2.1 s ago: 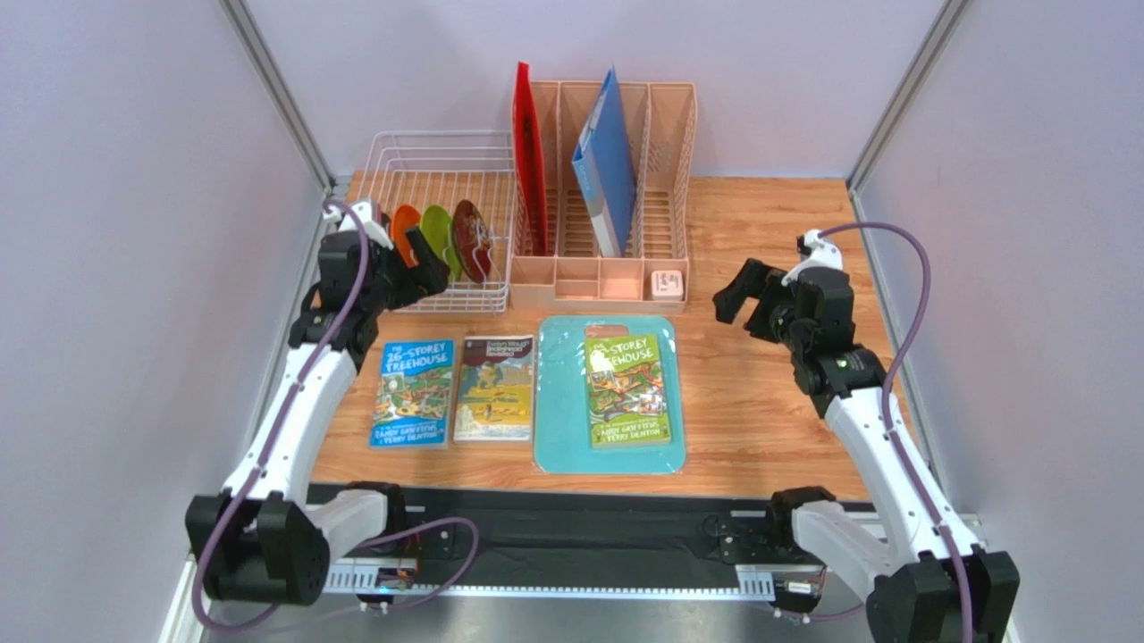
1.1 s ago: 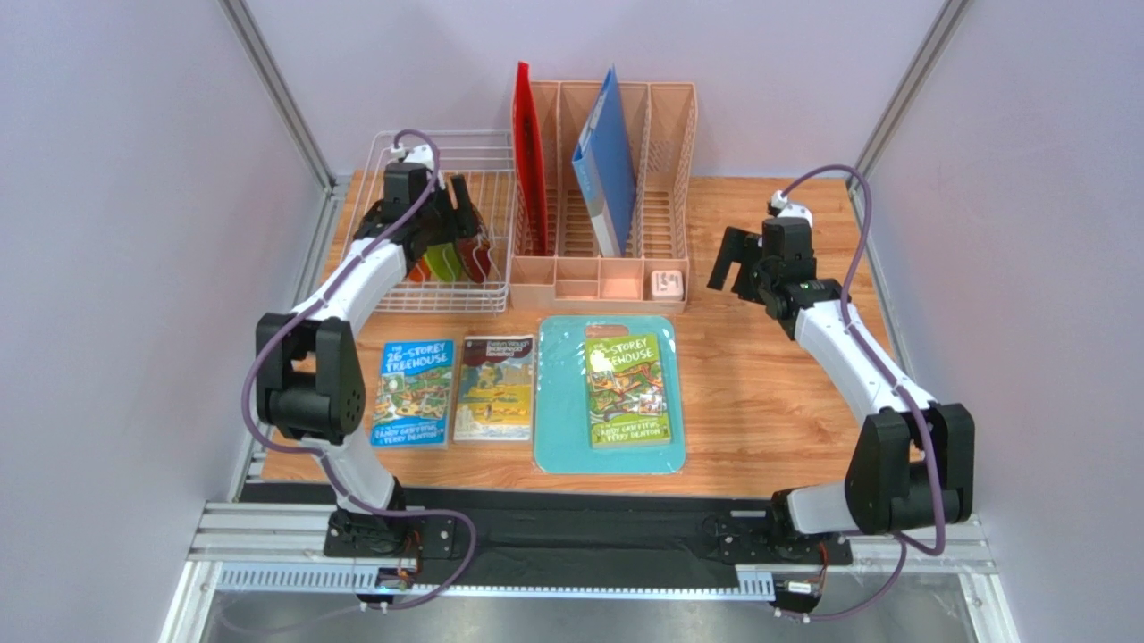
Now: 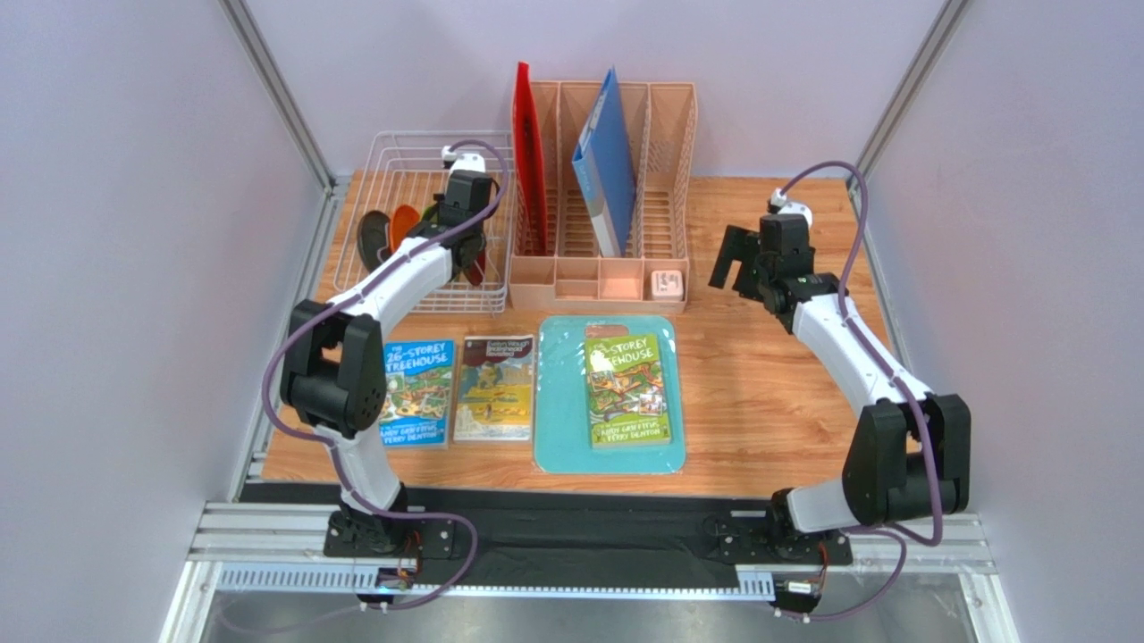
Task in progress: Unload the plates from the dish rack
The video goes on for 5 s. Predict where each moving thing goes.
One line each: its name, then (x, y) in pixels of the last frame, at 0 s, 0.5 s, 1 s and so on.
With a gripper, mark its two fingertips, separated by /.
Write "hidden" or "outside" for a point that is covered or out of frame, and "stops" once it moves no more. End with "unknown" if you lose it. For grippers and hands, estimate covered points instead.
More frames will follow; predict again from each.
dark red floral plate: (468, 241) (477, 222) (553, 294) (590, 301) (592, 307) (666, 303) (734, 310) (746, 330) (748, 338) stops
robot's left gripper: (457, 230)/(457, 230) (449, 210)/(449, 210) (528, 290)/(528, 290) (564, 289)/(564, 289) (559, 293)/(559, 293) (535, 289)/(575, 286) (454, 249)/(505, 243) (423, 254)/(471, 243) (424, 256)/(469, 245) (417, 245)/(457, 233) (427, 236)/(427, 236)
robot's right gripper: (719, 275)/(768, 288) (694, 280)/(741, 291) (622, 298)/(660, 301) (609, 305)/(643, 311) (620, 310)/(621, 310) (692, 301)/(693, 301) (766, 332)/(767, 333) (769, 339)/(770, 340) (772, 352)/(788, 366) (778, 359)/(804, 379) (793, 328)/(822, 350)

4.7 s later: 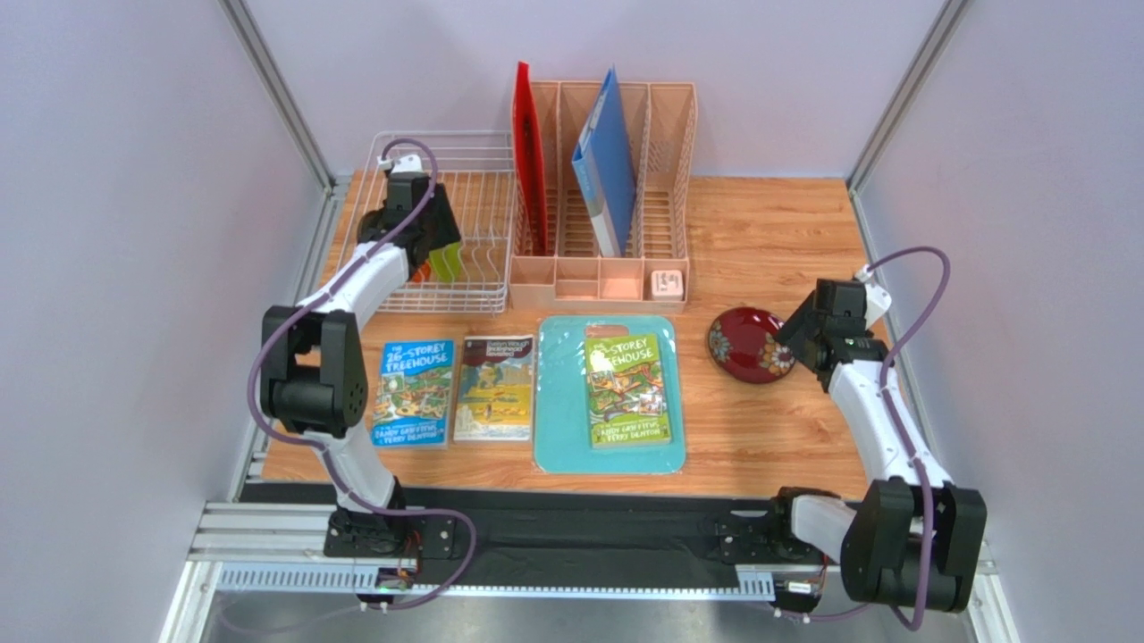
lime green plate: (441, 243) (447, 243) (464, 242) (499, 265) (567, 324) (603, 333) (620, 328) (733, 328) (746, 334) stops
robot's left gripper: (424, 236)/(452, 228) (427, 238)/(427, 238) (410, 212)/(410, 212) (481, 270)/(481, 270) (542, 317)/(542, 317) (578, 329)/(578, 329) (569, 324)/(603, 319) (481, 281)/(531, 278) (448, 280)/(498, 276) (446, 282)/(495, 278) (430, 270)/(479, 263)
robot's right gripper: (787, 338)/(816, 360) (791, 328)/(821, 350) (761, 325)/(796, 344) (677, 312)/(711, 319) (636, 324)/(667, 330) (623, 322)/(642, 327) (646, 324)/(647, 324) (771, 330)/(771, 331) (778, 340)/(778, 340) (757, 343)/(780, 362) (757, 339)/(790, 362)

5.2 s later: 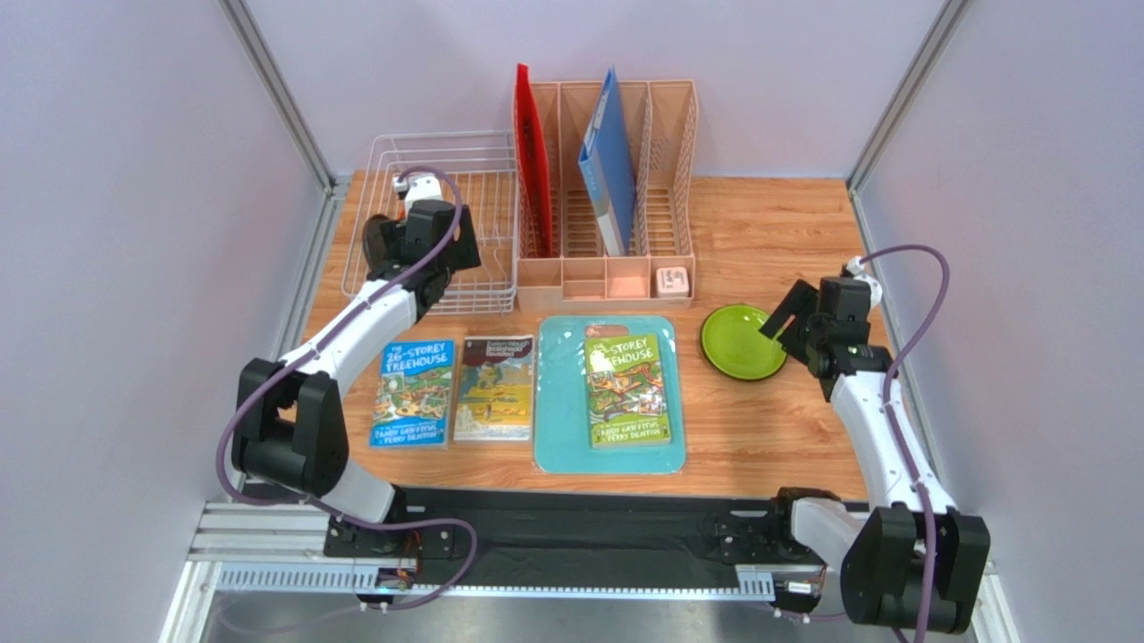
orange plate: (417, 245) (417, 245) (417, 245) (415, 245) (406, 210) (519, 285) (599, 313) (636, 313) (705, 310) (740, 330) (727, 330)
robot's left gripper: (414, 257)/(462, 247) (378, 243)/(423, 230) (398, 243)/(410, 239) (399, 246)/(399, 246) (384, 212)/(384, 212) (499, 293)/(499, 293) (583, 316)/(583, 316) (596, 314)/(608, 311) (535, 281)/(580, 283) (450, 265)/(503, 266) (422, 265)/(473, 259)
robot's right gripper: (768, 325)/(803, 349) (763, 333)/(799, 356) (762, 337)/(795, 357) (762, 337)/(794, 357) (761, 329)/(796, 350) (704, 312)/(737, 324) (652, 317)/(680, 326) (651, 319)/(651, 319) (747, 325)/(748, 325) (763, 343)/(763, 343) (744, 335)/(766, 350)

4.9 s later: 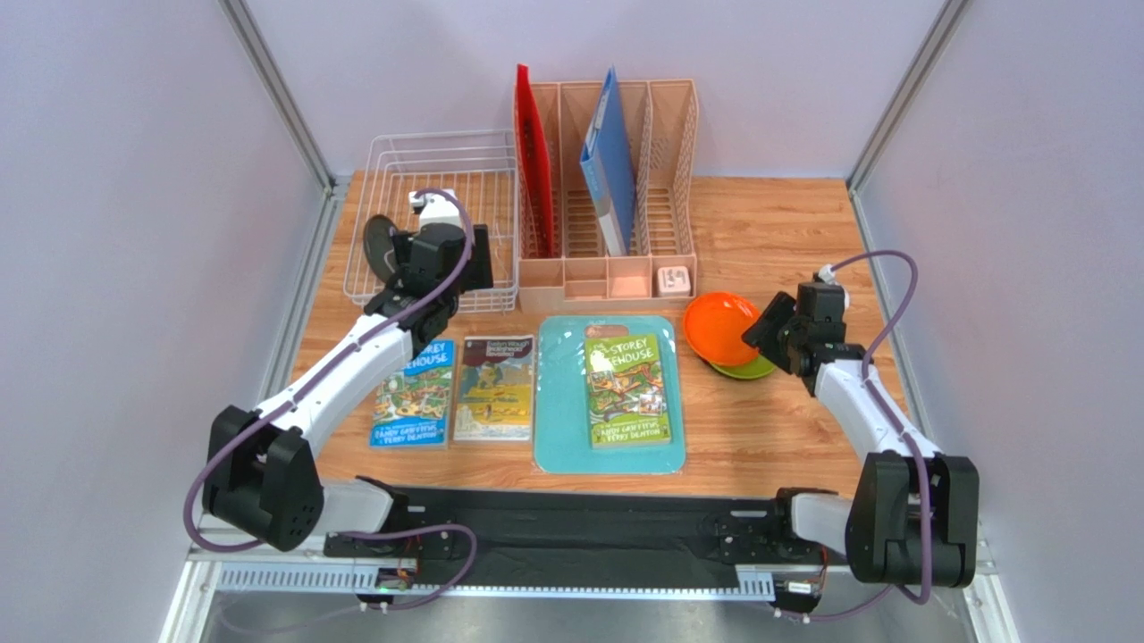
dark grey-blue plate: (384, 250) hidden (384, 250) (384, 250) (387, 251) (378, 241) (389, 221) (545, 302) (614, 327) (622, 312) (658, 314)
robot's left gripper: (425, 265)/(477, 260) (380, 261)/(428, 247) (361, 250)/(399, 233) (364, 251)/(390, 240) (375, 248)/(375, 248) (365, 239)/(365, 239) (372, 224)/(372, 224) (527, 299)/(527, 299) (594, 321)/(594, 321) (602, 307)/(602, 307) (605, 309)/(635, 309)
robot's right gripper: (745, 335)/(765, 349) (750, 338)/(774, 354) (750, 327)/(775, 343) (745, 336)/(771, 352) (744, 336)/(770, 352) (742, 336)/(768, 352) (737, 323)/(763, 338) (666, 322)/(693, 329) (642, 322)/(667, 329) (643, 314)/(644, 315) (676, 316)/(679, 317)

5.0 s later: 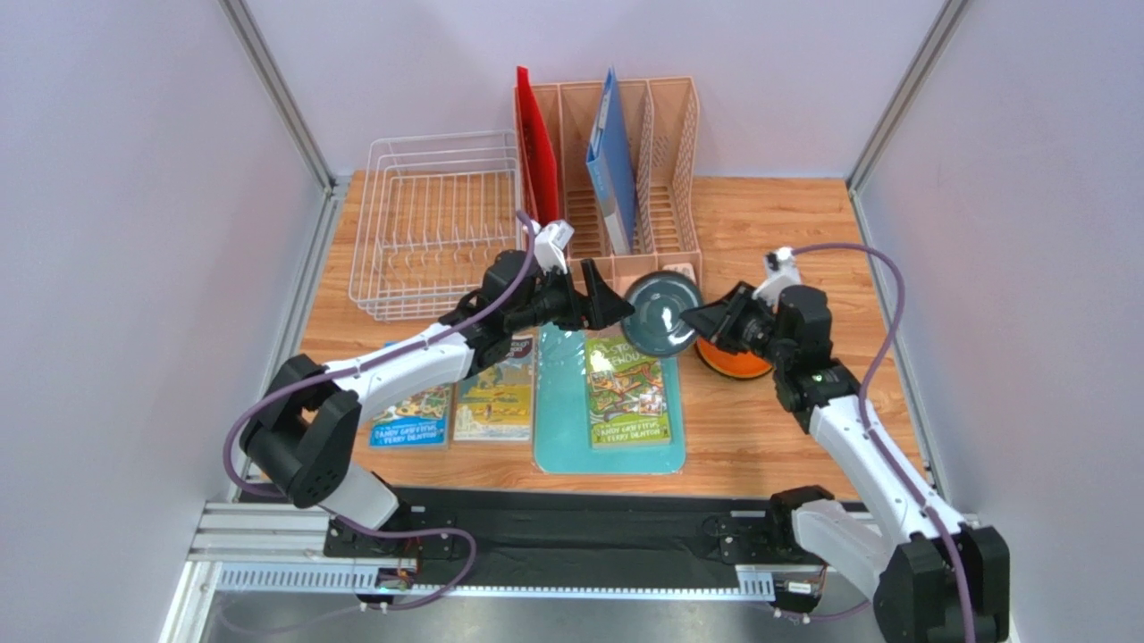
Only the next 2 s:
dark grey-blue plate: (661, 314) (734, 332) stops
robot's left gripper: (603, 307)/(633, 308) (516, 287)/(564, 293) (496, 293)/(546, 299) stops
robot's right gripper: (686, 315)/(689, 316) (756, 337)/(759, 339) (755, 334)/(758, 336) (744, 326)/(771, 345) (749, 324)/(785, 348)

